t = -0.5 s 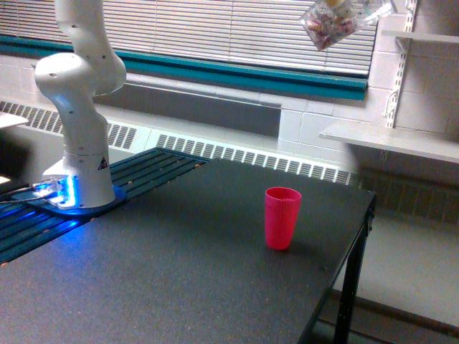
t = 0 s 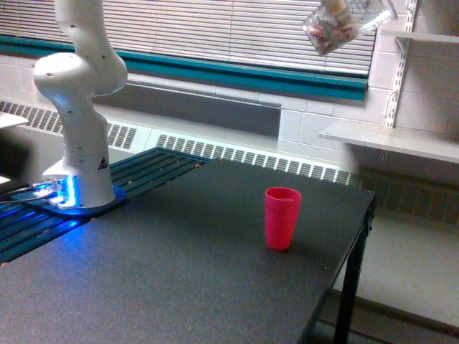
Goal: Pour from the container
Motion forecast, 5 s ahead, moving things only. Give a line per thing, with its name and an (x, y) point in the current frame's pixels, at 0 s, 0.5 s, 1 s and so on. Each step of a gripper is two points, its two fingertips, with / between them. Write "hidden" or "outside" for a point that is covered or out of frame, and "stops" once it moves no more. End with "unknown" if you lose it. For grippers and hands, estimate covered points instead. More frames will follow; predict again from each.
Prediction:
clear plastic cup: (349, 20) (329, 46) (309, 72) (286, 101) (270, 122) (261, 136) (255, 153) (253, 161) (253, 164) (255, 168) (254, 169)
red and white candies: (331, 35) (311, 61) (292, 87) (270, 114) (255, 133) (246, 145) (241, 159) (239, 166) (240, 170) (242, 172) (240, 174)
gripper: (345, 19)/(346, 21) (329, 43)/(329, 45) (306, 76)/(306, 77) (283, 108)/(282, 109) (267, 126)/(267, 127) (260, 139)/(259, 139) (255, 155)/(254, 155) (252, 163)/(251, 163) (252, 168)/(251, 168) (253, 170)/(252, 170) (252, 172)/(251, 171)

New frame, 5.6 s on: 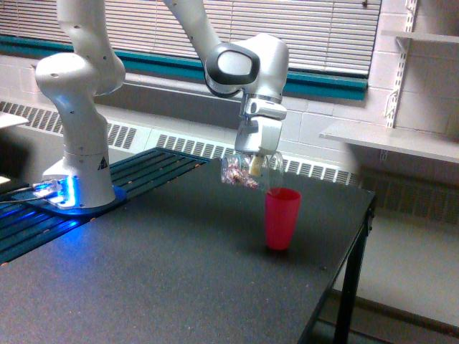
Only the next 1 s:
red and white candies: (240, 176) (245, 178) (261, 186)

